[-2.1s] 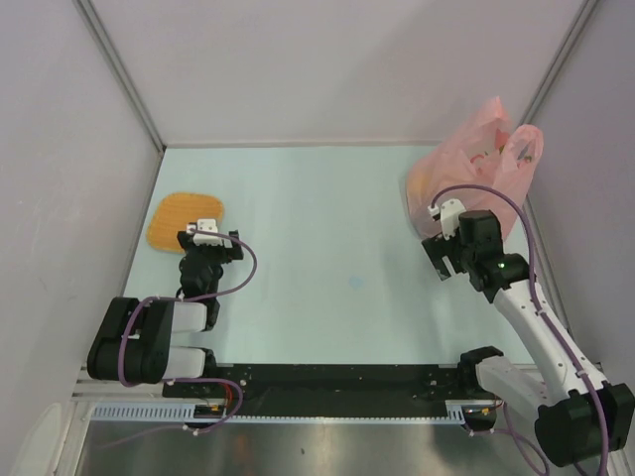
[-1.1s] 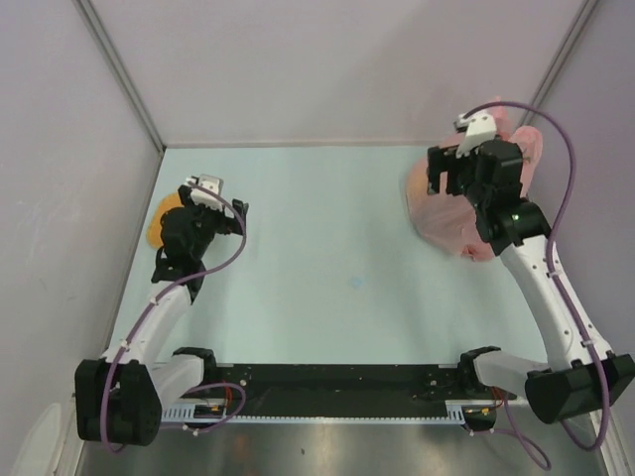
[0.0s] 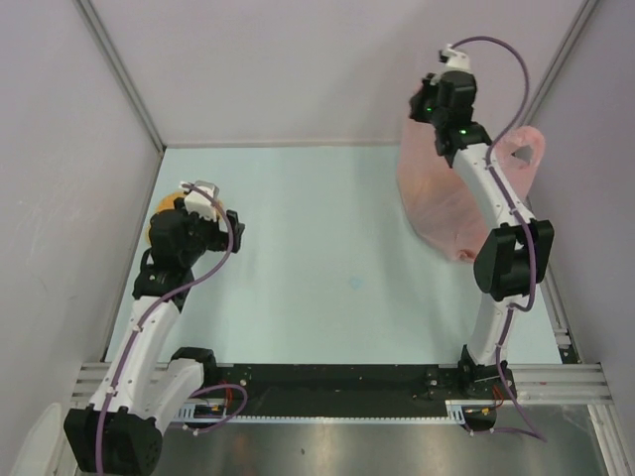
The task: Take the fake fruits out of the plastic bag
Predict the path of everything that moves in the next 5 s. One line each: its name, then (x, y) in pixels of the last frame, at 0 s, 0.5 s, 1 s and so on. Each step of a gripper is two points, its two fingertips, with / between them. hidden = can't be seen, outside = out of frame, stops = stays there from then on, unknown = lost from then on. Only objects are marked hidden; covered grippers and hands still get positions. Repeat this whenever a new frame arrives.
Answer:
pink plastic bag: (458, 184) (440, 181) (421, 177) (421, 177) (421, 177) (421, 177) (421, 177) (421, 177) (421, 177) (421, 177) (408, 155)
orange woven tray: (185, 221) (184, 221) (184, 220) (197, 220) (261, 237) (327, 280) (352, 309) stops
robot's left gripper: (210, 217)/(243, 225) (183, 233)/(205, 243) (188, 239)/(200, 250) (201, 239)/(201, 239) (263, 271)/(263, 271) (336, 325)/(336, 325) (353, 340)/(339, 373) (366, 204)/(380, 246) (340, 79)/(373, 100) (363, 79)/(392, 98) (368, 80)/(368, 80)
robot's right gripper: (412, 100)/(412, 100) (350, 104)/(377, 102) (374, 116)/(402, 114) (383, 118)/(411, 117) (386, 124)/(414, 123) (395, 134)/(424, 133) (392, 135)/(420, 132) (442, 116)/(480, 110) (452, 137)/(484, 142) (450, 152)/(477, 161) (435, 111)/(435, 111)

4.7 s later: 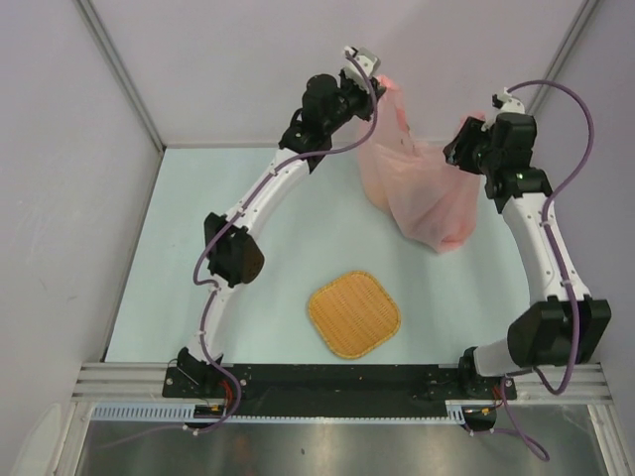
pink plastic bag: (421, 177) (395, 133) (379, 142) (374, 166) (378, 180) (375, 158) (320, 132) (300, 180) (296, 205) (292, 208) (288, 211)
dark purple grape bunch: hidden hidden (379, 162) (377, 175) (382, 184) hidden hidden (300, 216) stops
robot's left gripper: (380, 84)/(385, 87) (311, 43)/(311, 43) (260, 52)/(291, 72) (334, 119)/(354, 140) (364, 95)/(385, 116) (356, 88)/(356, 88) (257, 56)/(257, 56) (276, 224)/(276, 224) (266, 238)/(278, 246) (275, 220)/(289, 247) (278, 231)/(278, 231)
robot's right gripper: (447, 149)/(462, 154) (395, 62)/(395, 62) (387, 124)/(387, 124) (391, 178)/(391, 178) (407, 184)/(407, 184) (397, 152)/(397, 152) (375, 62)/(375, 62) (358, 182)/(358, 182) (373, 165)/(395, 151) (339, 186)/(352, 175) (322, 198)/(333, 187)

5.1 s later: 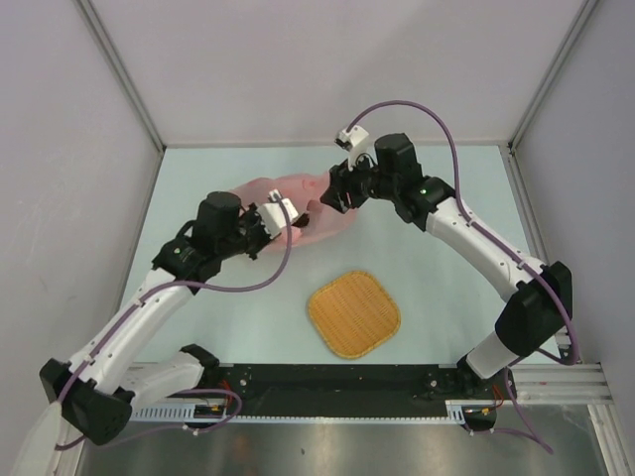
pink plastic bag: (288, 211) (277, 204) (272, 211) (267, 225) (271, 222) (276, 218) (278, 214) (280, 203) (283, 205) stops
yellow apple: hidden hidden (241, 240) (235, 243) (241, 240) (243, 233) (238, 218) hidden hidden hidden hidden
dark purple grape bunch: (300, 219) (271, 217) (275, 227) (275, 231) (278, 230) (277, 228) (270, 222) (276, 220) (276, 217) (276, 216) (279, 221)
robot's left gripper: (274, 230)/(274, 230) (220, 235)/(220, 235) (213, 243)/(213, 243) (219, 256)/(219, 256) (222, 234)/(222, 234) (223, 223)/(223, 223) (214, 203)/(214, 203) (223, 214)/(223, 214) (228, 217)/(228, 217) (230, 218)/(230, 218) (230, 223)/(230, 223)
robot's right gripper: (321, 198)/(333, 187) (282, 214)/(290, 201) (292, 258)/(296, 252) (290, 239)/(295, 233) (283, 206)/(288, 201) (277, 195)/(283, 189) (290, 226)/(291, 225) (288, 184)/(295, 179) (282, 199)/(305, 183) (291, 194)/(303, 186) (284, 182)/(300, 169)

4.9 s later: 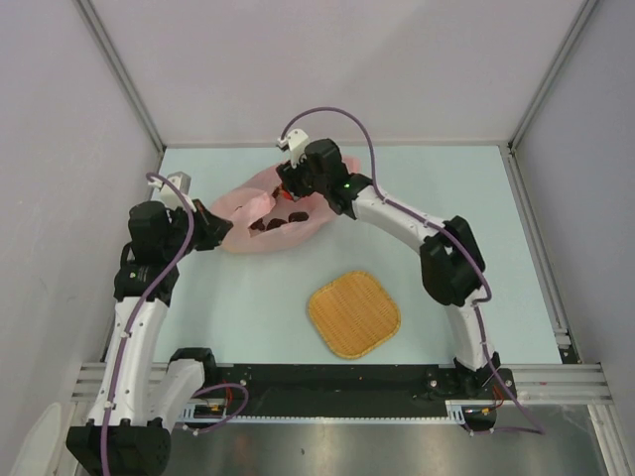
pink plastic bag: (284, 206) (286, 208) (287, 208) (288, 208) (288, 208) (288, 208) (289, 208) (298, 190) (320, 169) (341, 210) (337, 221)
red apple: (291, 189) (313, 232) hidden hidden hidden (353, 312) (349, 325) (353, 324) (348, 322) (351, 324) (352, 314)
yellow apple: hidden hidden hidden hidden hidden hidden hidden hidden (277, 197) (305, 230) (308, 231)
dark purple grape bunch: (278, 220) (284, 225) (287, 224) (290, 223) (290, 223) (290, 223) (290, 222) (292, 219) hidden hidden (343, 221)
robot's left gripper: (231, 222)/(231, 222) (227, 216)/(227, 216) (239, 218)/(242, 219) (238, 222)/(247, 224) (244, 213)/(262, 220) (247, 207)/(267, 230) (267, 208)/(281, 226) (270, 166)/(270, 166) (269, 74)/(269, 74) (293, 232)/(293, 232) (292, 228)/(292, 228)
robot's right gripper: (285, 186)/(300, 173) (310, 236)/(321, 215) (354, 285)/(357, 262) (350, 294)/(351, 272) (339, 287)/(346, 257) (358, 215)/(383, 195) (340, 185)/(366, 169) (356, 142)/(356, 142) (398, 80)/(398, 80) (386, 207)/(412, 193) (338, 217)/(346, 206)

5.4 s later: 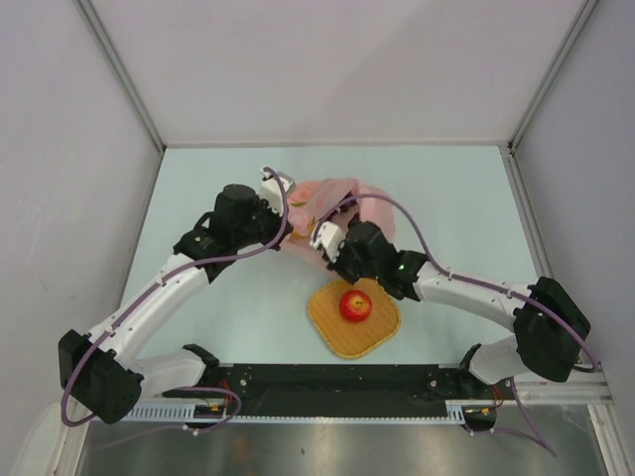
pink plastic bag: (335, 221) (332, 218) (330, 214) (328, 213) (325, 215) (322, 217) stops
dark purple grape bunch: (343, 213) (333, 221) hidden hidden hidden (330, 218) (330, 214) (335, 202) hidden hidden (328, 210)
robot's left gripper: (292, 227)/(292, 227) (281, 225)/(281, 225) (260, 220)/(260, 220) (259, 222)/(259, 222) (257, 219)/(257, 219) (256, 216)/(256, 216) (258, 217)/(258, 217) (257, 217)/(257, 217) (258, 225)/(258, 225) stops
robot's right gripper: (332, 263)/(332, 263) (322, 234)/(322, 233) (308, 221)/(319, 212) (285, 227)/(308, 213) (289, 230)/(304, 221) (306, 194)/(317, 185) (308, 224)/(317, 208) (296, 267)/(309, 250) (304, 230)/(324, 214) (280, 226)/(303, 211) (283, 225)/(300, 214)

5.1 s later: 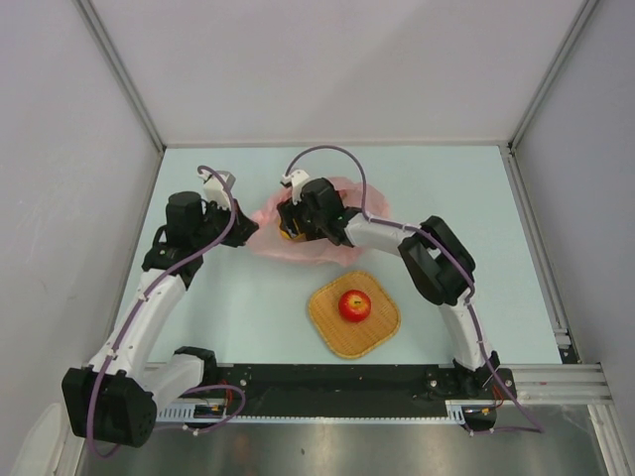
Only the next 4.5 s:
yellow apple: (293, 229) (326, 240) (366, 268) (395, 306) (392, 308) (383, 312) stops
robot's right gripper: (284, 225)/(300, 213) (304, 189)/(316, 167) (377, 294)/(370, 268) (393, 318)/(382, 298) (390, 320)/(380, 300) (389, 324)/(376, 297) (364, 258)/(359, 225) (309, 255)/(313, 242) (296, 216)/(299, 209) (303, 242)/(303, 242)

